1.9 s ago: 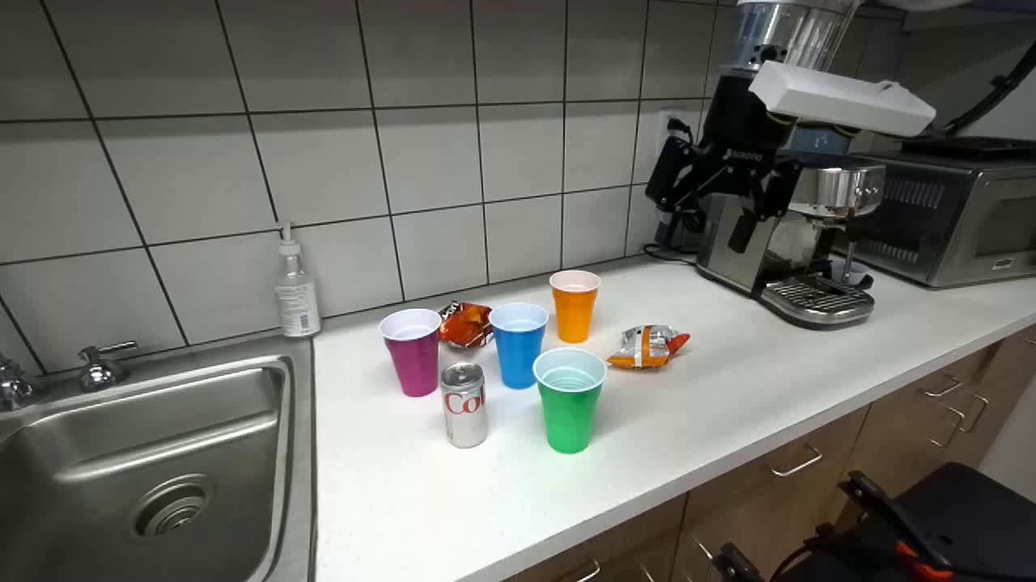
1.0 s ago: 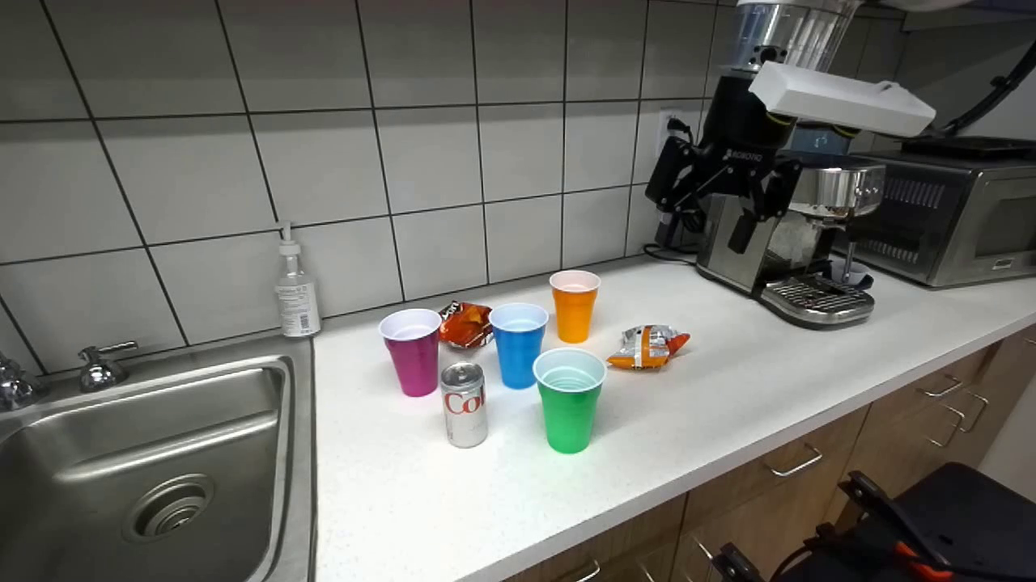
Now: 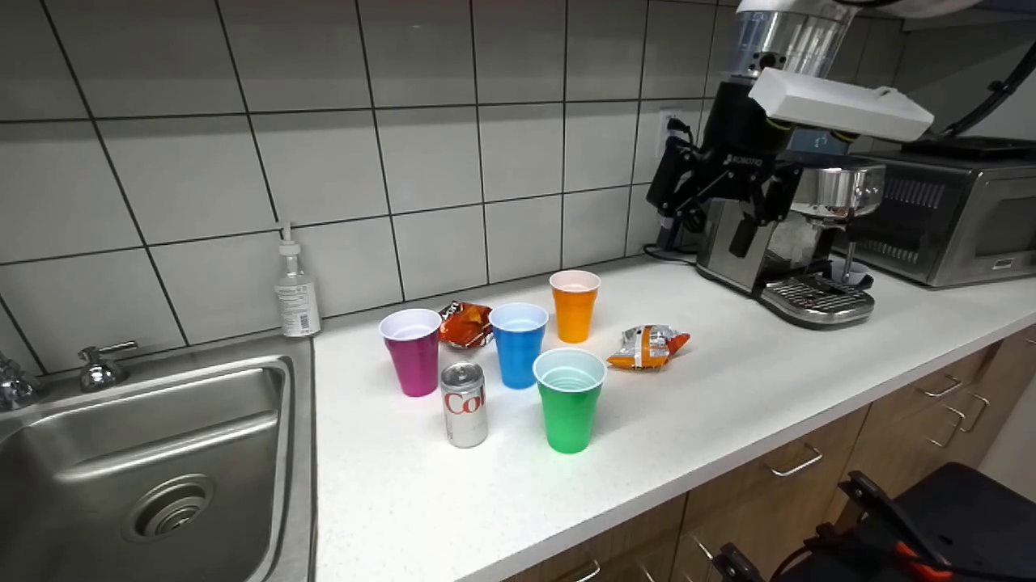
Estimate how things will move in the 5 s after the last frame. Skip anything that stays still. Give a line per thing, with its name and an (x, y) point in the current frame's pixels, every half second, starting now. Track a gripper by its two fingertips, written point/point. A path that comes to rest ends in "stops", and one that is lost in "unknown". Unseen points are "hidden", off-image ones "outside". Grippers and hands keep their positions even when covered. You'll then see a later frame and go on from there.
gripper: (733, 252)/(668, 250) (726, 258)/(663, 257) (705, 280)/(646, 285) (676, 295)/(620, 304) (651, 302)/(597, 313) (635, 318)/(584, 335) (631, 337)/(582, 360) (626, 350)/(576, 372) (627, 351)/(576, 372) stops

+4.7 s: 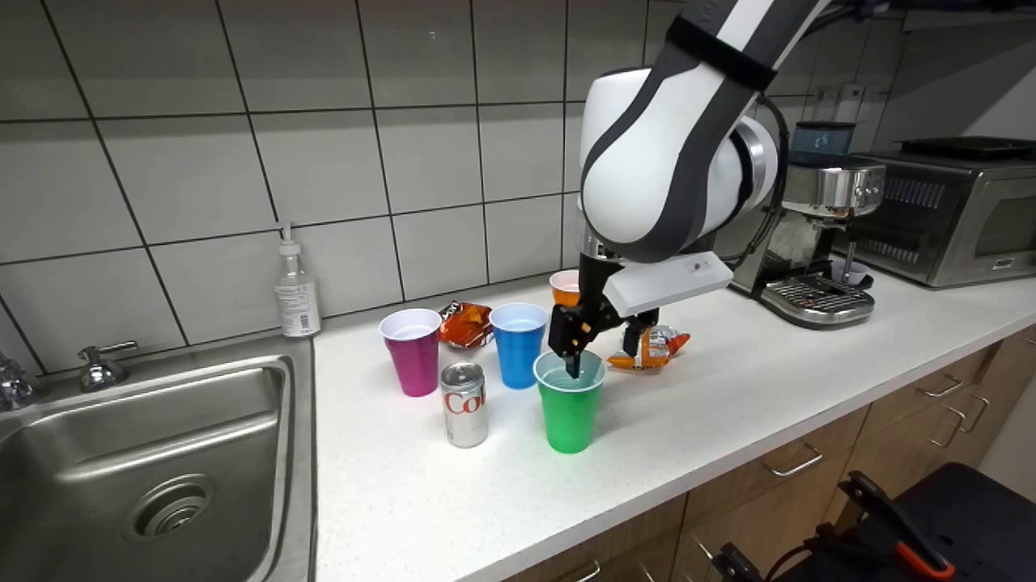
green plastic cup: (570, 399) (570, 399) (570, 398) (570, 397) (563, 382) (551, 344) (544, 308) (540, 284) (531, 268) stops
gripper: (626, 352)/(575, 374) (626, 360)/(576, 382) (610, 372)/(587, 383) (595, 380)/(593, 381) (588, 368)/(585, 369) (575, 328)/(573, 329) (568, 291)/(565, 292) (564, 273)/(562, 273) (558, 257)/(555, 258) (543, 258)/(541, 259) (540, 264)/(538, 264)

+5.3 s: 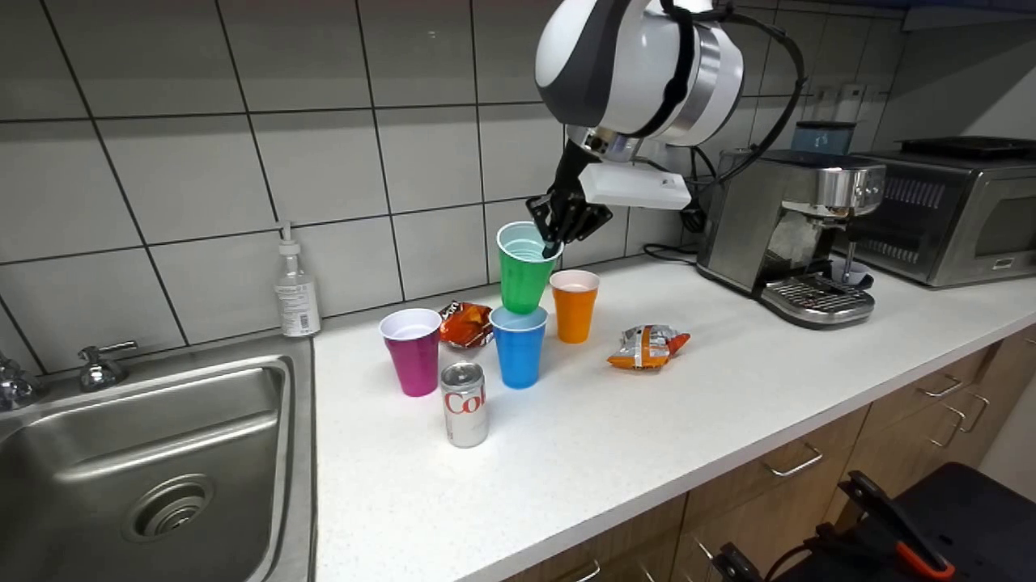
green plastic cup: (526, 265) (529, 267) (524, 280) (524, 289) (526, 304) (524, 318) (525, 325) (527, 334) stops
gripper: (551, 259)/(549, 259) (554, 260)/(552, 260) (549, 271)/(547, 271) (549, 279)/(546, 279) (550, 295)/(547, 296) (548, 309)/(545, 309) (545, 314)/(532, 316) (552, 298)/(511, 304) (558, 283)/(511, 288) (569, 275)/(522, 279) (589, 269)/(543, 275)

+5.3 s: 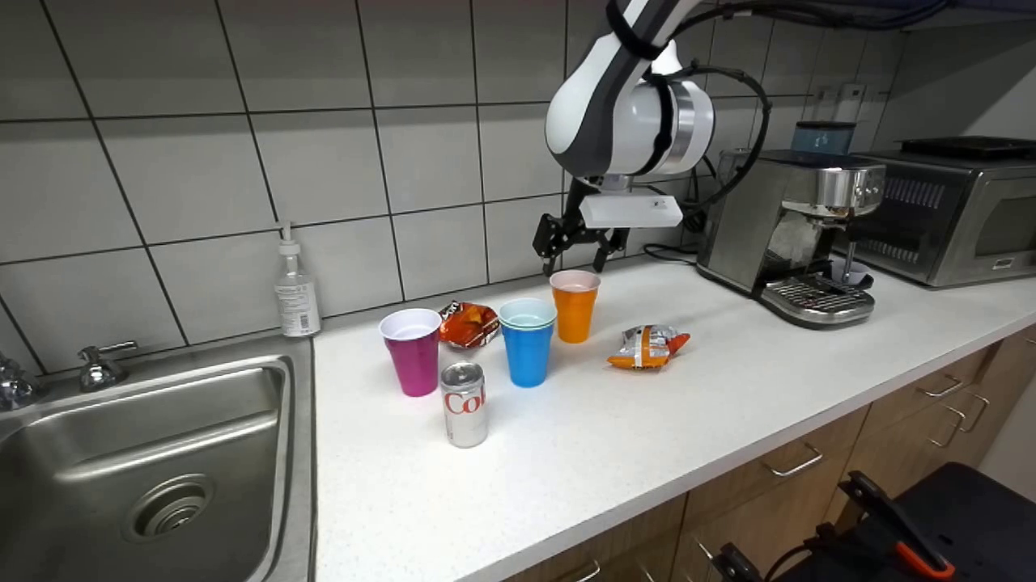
gripper: (594, 269)/(549, 275) (594, 270)/(549, 277) (594, 270)/(549, 277) (592, 273)/(547, 280) (588, 271)/(544, 278) (580, 267)/(536, 273) (575, 270)/(532, 276) (575, 279)/(532, 285) (574, 286)/(532, 292) (565, 291)/(543, 295) (557, 292)/(555, 293)

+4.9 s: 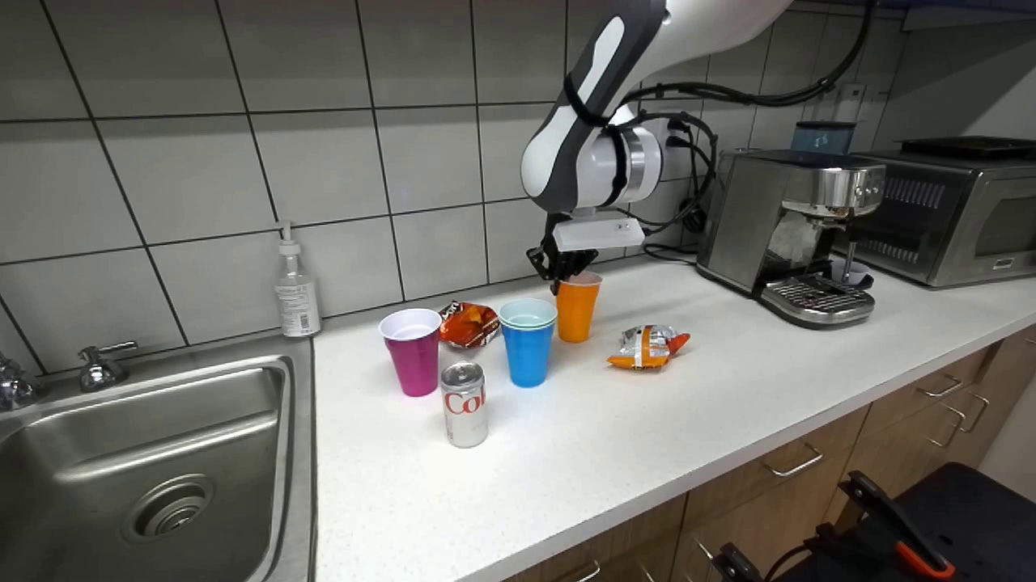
orange plastic cup: (576, 306) (579, 295) (581, 283) (583, 273) (585, 263) (586, 250) (582, 242) (571, 237) (559, 243) (548, 248) (538, 252)
gripper: (556, 293)/(554, 294) (560, 289)/(559, 290) (560, 276)/(558, 276) (564, 262)/(562, 263) (566, 253)/(564, 254) (566, 239)/(565, 239) (562, 228)/(561, 229) (550, 222)/(548, 223) (537, 225)/(535, 226) (528, 234)/(526, 235) (518, 239)/(516, 240)

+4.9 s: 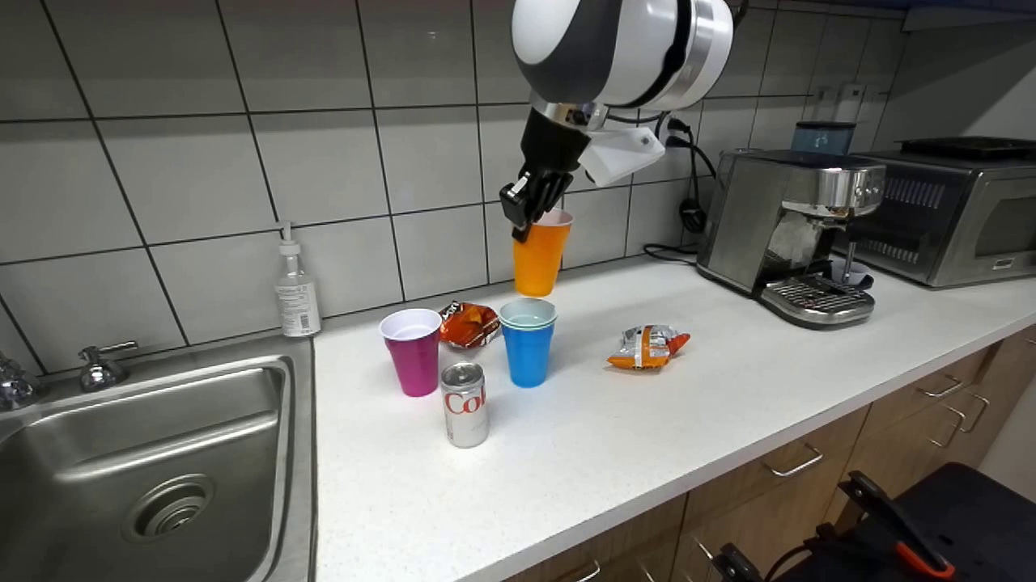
orange plastic cup: (539, 252) (536, 253) (533, 254) (528, 261) (528, 272) (528, 277) (528, 282) (528, 287) (528, 293) (528, 298) (529, 303)
gripper: (520, 238)/(518, 239) (516, 240)/(514, 241) (514, 242)/(512, 244) (508, 248)/(507, 249) (509, 259)/(508, 260) (507, 263)/(505, 264) (509, 268)/(508, 270) (510, 275)/(509, 277) (510, 282)/(509, 283) (509, 290)/(507, 291) (512, 297)/(511, 298)

